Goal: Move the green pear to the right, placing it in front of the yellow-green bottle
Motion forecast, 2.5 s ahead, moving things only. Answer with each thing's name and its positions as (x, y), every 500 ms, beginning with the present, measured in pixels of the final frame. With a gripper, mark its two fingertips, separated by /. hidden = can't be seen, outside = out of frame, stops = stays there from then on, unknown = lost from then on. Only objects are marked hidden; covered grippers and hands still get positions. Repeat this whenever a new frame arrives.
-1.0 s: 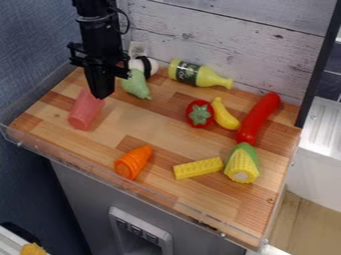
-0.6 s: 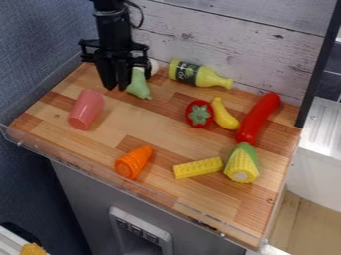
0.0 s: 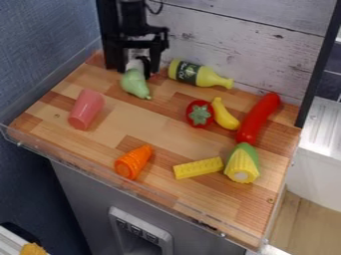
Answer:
green pear: (135, 84) (134, 85) (128, 94) (137, 96) (155, 94) (173, 92)
black robot gripper: (121, 72)/(155, 72) (134, 69)/(166, 73) (135, 84)/(165, 88) (137, 89)/(162, 93) (142, 89)/(157, 92) (146, 89)/(152, 90)

